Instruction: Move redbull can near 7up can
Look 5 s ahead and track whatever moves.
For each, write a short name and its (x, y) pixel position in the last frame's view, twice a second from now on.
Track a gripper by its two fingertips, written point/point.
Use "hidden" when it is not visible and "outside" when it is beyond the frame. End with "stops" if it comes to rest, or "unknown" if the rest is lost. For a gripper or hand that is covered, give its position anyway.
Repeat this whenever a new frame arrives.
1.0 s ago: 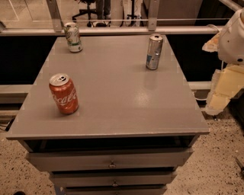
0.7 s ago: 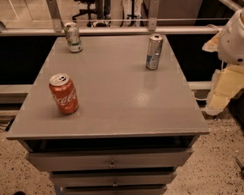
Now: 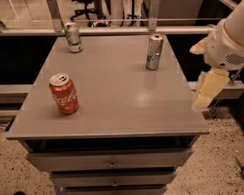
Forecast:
silver and blue Red Bull can: (154, 52) (154, 52) (154, 52) (154, 52) (154, 52) (155, 51) (156, 50) (156, 49) (155, 50) (148, 34) (135, 24)
robot gripper: (197, 109)/(191, 50) (178, 94)/(183, 46) (165, 84)/(178, 43) (156, 76)/(174, 41) (149, 70)/(170, 40) (150, 60)/(162, 44) (151, 54)/(157, 47) (151, 53)/(157, 46) (151, 54)/(157, 46) (143, 40)/(150, 32) (131, 30)/(137, 23)

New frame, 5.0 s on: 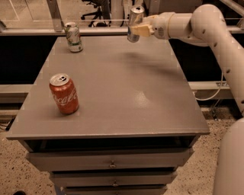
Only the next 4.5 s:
silver and blue Red Bull can: (135, 24) (118, 29) (101, 34) (92, 36) (87, 38) (91, 38) stops
robot gripper: (131, 30)/(137, 23) (114, 34)/(120, 27) (97, 39)/(103, 32) (88, 40)/(94, 33) (83, 41)/(90, 34) (86, 40)/(93, 34) (85, 43)/(95, 31) (90, 46)/(106, 28) (110, 45)/(130, 25) (130, 39)/(149, 16)

